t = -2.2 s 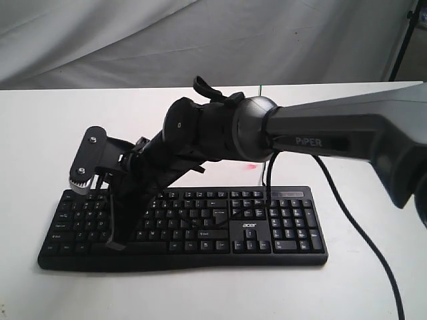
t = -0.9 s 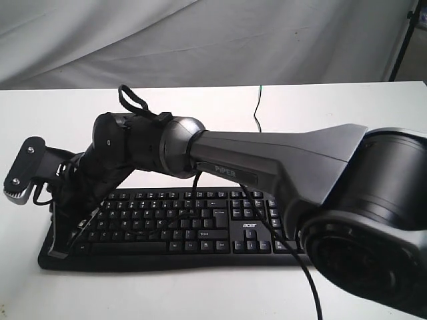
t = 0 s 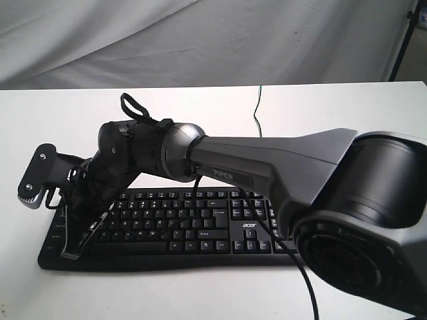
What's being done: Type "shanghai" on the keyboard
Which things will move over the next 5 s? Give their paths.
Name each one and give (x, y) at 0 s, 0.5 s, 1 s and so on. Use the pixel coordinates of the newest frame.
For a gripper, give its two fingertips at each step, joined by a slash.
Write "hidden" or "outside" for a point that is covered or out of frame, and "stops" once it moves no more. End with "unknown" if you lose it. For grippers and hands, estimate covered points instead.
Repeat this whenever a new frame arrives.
black robot gripper: (77, 219)/(79, 220) (77, 220)/(79, 221) (76, 219)/(78, 220) (89, 209)/(91, 211) (127, 203)/(129, 206) (139, 200)/(140, 203) (143, 201)/(144, 204) (147, 206)/(148, 209) (147, 209)/(149, 211) stops

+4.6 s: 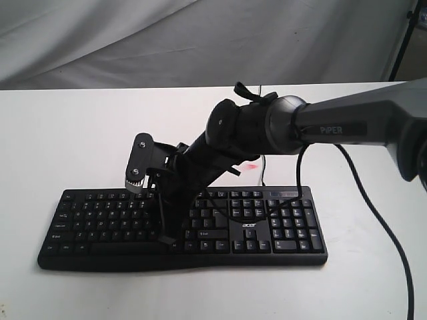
black robot gripper: (147, 211)/(149, 213) (148, 212)/(149, 215) (146, 208)/(148, 211) (138, 191)/(139, 194) (125, 167)/(126, 170) outside outside outside outside outside outside

